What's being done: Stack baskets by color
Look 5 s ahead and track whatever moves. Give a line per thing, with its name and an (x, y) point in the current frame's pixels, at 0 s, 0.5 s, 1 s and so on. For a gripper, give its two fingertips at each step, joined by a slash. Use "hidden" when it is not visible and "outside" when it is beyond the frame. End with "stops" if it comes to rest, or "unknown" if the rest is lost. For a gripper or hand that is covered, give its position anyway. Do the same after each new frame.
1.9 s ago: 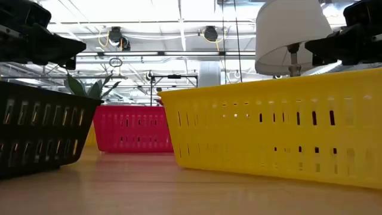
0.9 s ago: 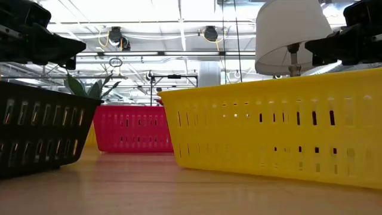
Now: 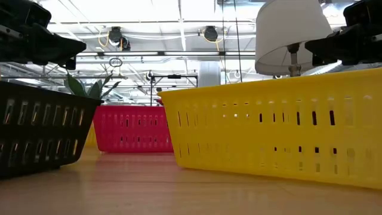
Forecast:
robot's left gripper: (84, 46)/(82, 45) (84, 46)/(82, 45) (84, 46)/(82, 45) (84, 46)/(82, 45) (84, 46)/(82, 45) (84, 46)/(82, 45) (84, 46)/(82, 45) (85, 30)/(83, 28) outside outside outside
robot's right gripper: (311, 49)/(311, 49) (311, 49)/(311, 49) (311, 49)/(311, 49) (312, 32)/(312, 32) outside outside outside outside outside outside outside

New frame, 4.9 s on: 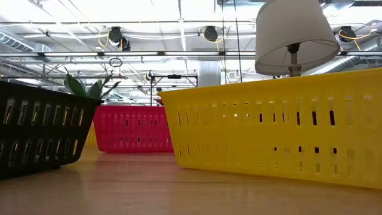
robot's right gripper: outside outside outside (270, 3)/(270, 3) (281, 35)/(279, 38) (342, 13)/(337, 19) outside outside outside/(345, 44) outside/(354, 65) outside/(368, 86)

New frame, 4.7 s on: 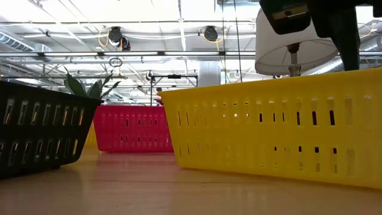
yellow plastic basket: (283, 127) (288, 120) (285, 90) (261, 44) (242, 22) (237, 17) (233, 12) (235, 19) (235, 40) (235, 64) (234, 81)
robot's right gripper: outside/(356, 70) outside/(379, 86) outside outside outside outside outside (243, 2)/(243, 2) (237, 35)/(237, 35) (243, 53)/(243, 52) (243, 71)/(243, 71)

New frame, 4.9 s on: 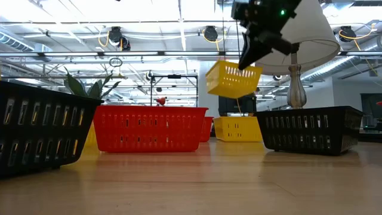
yellow plastic basket: (233, 79) (235, 88) (237, 96) (239, 104) (239, 106) (241, 112) (241, 122) (241, 126) stops
robot's left gripper: outside outside outside outside outside outside outside outside outside (126, 53)/(109, 51) (111, 104)/(84, 110)
robot's right gripper: (243, 66)/(243, 66) (243, 77)/(243, 77) (242, 84)/(242, 84) (246, 93)/(246, 93) (246, 93)/(246, 93) (249, 100)/(248, 98) (247, 99)/(246, 96) (244, 97)/(243, 94) (245, 58)/(242, 58) (253, 30)/(249, 31) (252, 30)/(249, 32)

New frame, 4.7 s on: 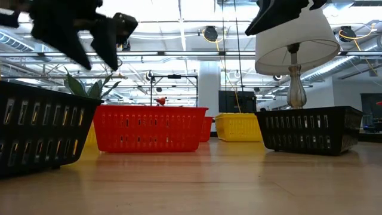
red plastic basket: (149, 128) (153, 126) (157, 124) (170, 100) (197, 43) (200, 26) (197, 24) (193, 34) (189, 53) (189, 75) (195, 90)
robot's left gripper: (116, 72)/(91, 73) (115, 113)/(89, 120) (110, 120)/(99, 123) (131, 106)/(130, 107) (175, 37)/(174, 38) (190, 17)/(190, 17) (198, 14)/(198, 14) (191, 31)/(191, 31) (190, 47)/(191, 48) (188, 71)/(188, 71) (197, 76)/(198, 77)
robot's right gripper: (253, 31)/(249, 32) (252, 30)/(249, 32) (252, 31)/(249, 32) (252, 31)/(249, 32) (257, 35)/(253, 36) (275, 24)/(272, 28) (284, 24)/(281, 27) stops

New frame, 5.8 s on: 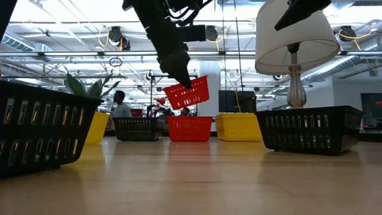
red plastic basket: (187, 93) (186, 101) (185, 107) (187, 119) (187, 126) stops
robot's left gripper: (189, 87)/(190, 87) (189, 97)/(190, 98) (188, 102)/(188, 103) (191, 102)/(191, 103) (195, 94)/(196, 97) (193, 67)/(194, 68) (156, 12)/(153, 9) outside outside outside outside
robot's right gripper: (281, 22)/(278, 25) (281, 22)/(278, 25) (281, 22)/(278, 25) (281, 22)/(278, 25) (281, 22)/(278, 25) (280, 23)/(278, 25) (277, 24)/(275, 27) (275, 22)/(273, 26) (305, 17)/(296, 26) (374, 60)/(353, 66) (370, 80)/(350, 81)

